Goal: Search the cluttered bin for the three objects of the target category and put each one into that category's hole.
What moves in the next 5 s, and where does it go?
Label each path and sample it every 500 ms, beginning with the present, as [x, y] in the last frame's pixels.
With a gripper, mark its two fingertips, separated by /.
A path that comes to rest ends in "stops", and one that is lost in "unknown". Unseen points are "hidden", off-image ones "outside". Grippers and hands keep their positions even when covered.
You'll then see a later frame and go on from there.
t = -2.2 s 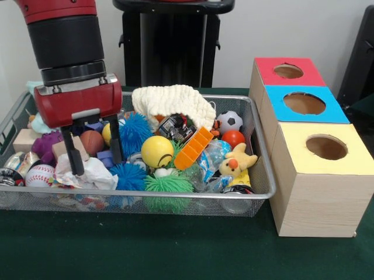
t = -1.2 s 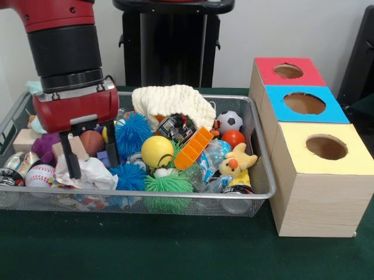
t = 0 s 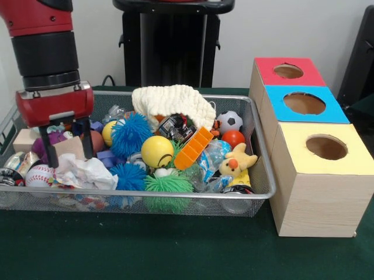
crumpled polka-dot paper napkin: [85, 180] [85, 180] [85, 180] [85, 180] [85, 180] [85, 180] [83, 181] [82, 180] [85, 179] [84, 179] [80, 167]
gripper: [82, 161]/[56, 168] [100, 151]/[76, 158] [104, 148]/[81, 156] [107, 154]/[85, 161] [124, 163]/[103, 172] [130, 170]/[110, 179] [122, 174]/[101, 183] [113, 171]/[91, 180] [100, 170]/[78, 179] [80, 172]/[80, 172] [68, 161]/[68, 161]

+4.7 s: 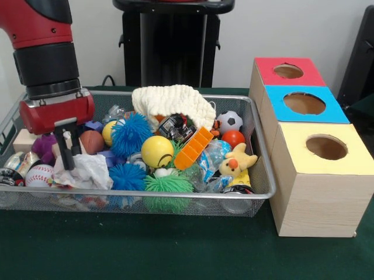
crumpled polka-dot paper napkin: [82, 178] [79, 160] [113, 125] [182, 95] [208, 85] [215, 71] [256, 55] [287, 43] [293, 45] [285, 58] [293, 64]
wooden cube: [70, 153] hidden [68, 162] stops
gripper: [76, 171]/[76, 171] [67, 139]/[67, 139] [111, 89]/[111, 89] [186, 61]/[186, 61] [211, 44]/[211, 44] [224, 29]/[224, 29] [263, 5]/[263, 5] outside [304, 1]/[304, 1] [293, 18]/[293, 18] [311, 28]/[311, 28]

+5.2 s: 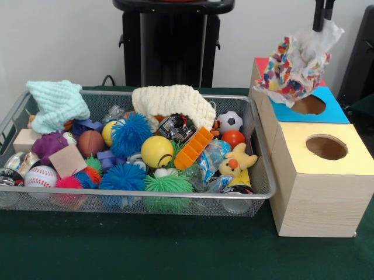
crumpled polka-dot paper napkin: [299, 65] [308, 66] [325, 48] [330, 37] [345, 37] [349, 40] [348, 45] [345, 51] [333, 64] [328, 69] [345, 68]
gripper: [320, 30]/[320, 30] [330, 30]/[330, 30] [335, 13]/[335, 13] outside outside outside outside outside [345, 13]/[345, 13] [344, 18]/[344, 18] outside

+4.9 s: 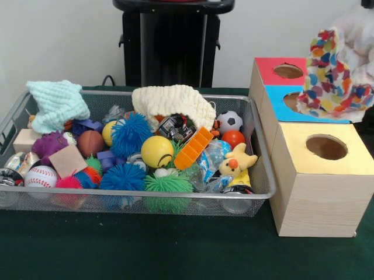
crumpled polka-dot paper napkin: [343, 69] [353, 63] [356, 59] [342, 64] [340, 68] [340, 71] [338, 81] [338, 91] [340, 98] [354, 98] [352, 102]
gripper: [372, 5]/[372, 5] outside outside outside outside outside [367, 13]/[367, 13] [354, 38]/[354, 38] [365, 47]/[365, 47] outside outside

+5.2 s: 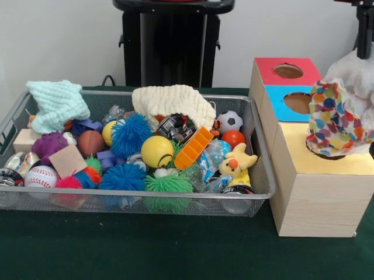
crumpled polka-dot paper napkin: [348, 105] [345, 111] [339, 113] [335, 116] [329, 120] [323, 123] [325, 123] [330, 121] [333, 120] [333, 120] [328, 122]
gripper: [368, 55]/[368, 55] [348, 70]/[348, 70] [347, 79]/[347, 79] [346, 87]/[346, 87] [328, 99]/[328, 99] [319, 109]/[319, 109] [323, 111]/[323, 111] [338, 107]/[338, 107] [350, 103]/[350, 103] [349, 104]/[349, 104] [340, 110]/[340, 110]

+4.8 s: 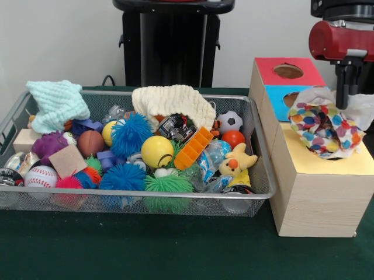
crumpled polka-dot paper napkin: [331, 121] [324, 125] [319, 128] [319, 129] [325, 129] [328, 130] [325, 134] [321, 138] stops
gripper: [345, 106]/[345, 106] [330, 118]/[330, 118] [311, 131]/[311, 131] [308, 134]/[308, 134] [329, 135]/[329, 135] [337, 141]/[337, 141] [331, 148]/[331, 148] [320, 156]/[320, 156] stops

